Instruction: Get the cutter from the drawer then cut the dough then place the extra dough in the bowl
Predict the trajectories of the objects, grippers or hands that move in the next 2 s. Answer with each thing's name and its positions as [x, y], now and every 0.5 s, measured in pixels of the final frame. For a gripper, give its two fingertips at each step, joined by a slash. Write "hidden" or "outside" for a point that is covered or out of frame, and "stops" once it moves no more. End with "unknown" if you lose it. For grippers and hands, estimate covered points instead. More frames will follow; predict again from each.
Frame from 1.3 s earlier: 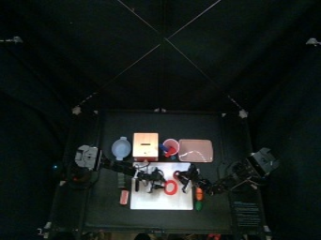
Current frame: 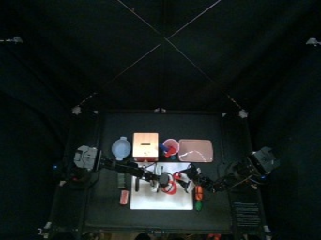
red dough ring: [170, 187] [170, 187] [159, 182] [139, 167] [123, 156]
left gripper: [172, 182]/[169, 191] [172, 183]/[169, 190] [161, 179]/[159, 184] [140, 164]/[139, 168] [123, 152]/[122, 155]

